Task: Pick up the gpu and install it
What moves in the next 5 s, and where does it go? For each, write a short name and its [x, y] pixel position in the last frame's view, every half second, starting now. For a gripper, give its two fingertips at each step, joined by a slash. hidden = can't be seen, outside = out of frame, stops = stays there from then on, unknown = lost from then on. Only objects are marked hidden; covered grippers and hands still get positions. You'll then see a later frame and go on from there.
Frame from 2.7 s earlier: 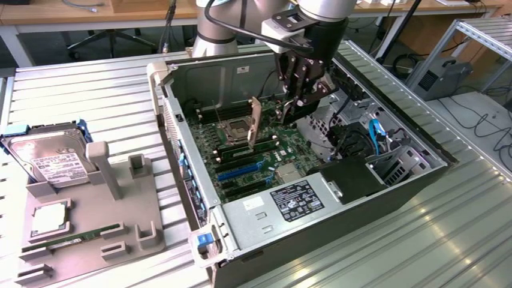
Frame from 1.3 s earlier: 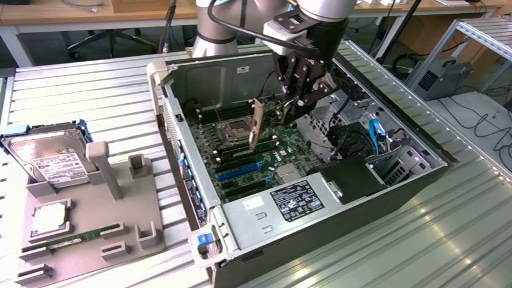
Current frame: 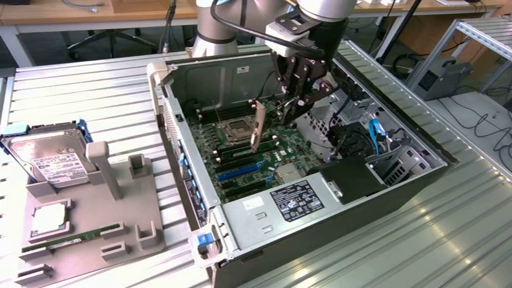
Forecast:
graphics card with metal bracket: [286, 112] [286, 112] [286, 112] [286, 112] [285, 112] [285, 113] [284, 114] [281, 116] [278, 119] [275, 121] [274, 123]
gripper: [289, 105]/[295, 110] [288, 105]/[295, 110] [288, 105]/[295, 110] [289, 105]/[295, 110] [289, 106]/[295, 112] [290, 107]/[294, 113] [290, 108]/[294, 114] [283, 112]/[287, 118] [280, 116]/[284, 122] stops

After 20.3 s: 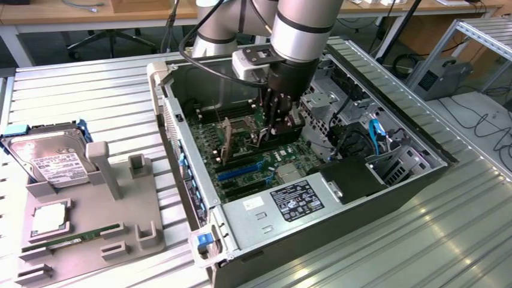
graphics card with metal bracket: [263, 134] [263, 135] [262, 135] [262, 136] [259, 138] [257, 140] [254, 142] [252, 144] [250, 146] [247, 148] [245, 151]
gripper: [268, 131]/[271, 137] [267, 132]/[271, 138] [267, 132]/[271, 138] [265, 133]/[269, 139] [263, 134]/[266, 140] [260, 135]/[264, 141] [258, 138]/[262, 144] [257, 140]/[260, 146] [255, 142]/[259, 148] [252, 146]/[255, 152] [249, 148]/[252, 155]

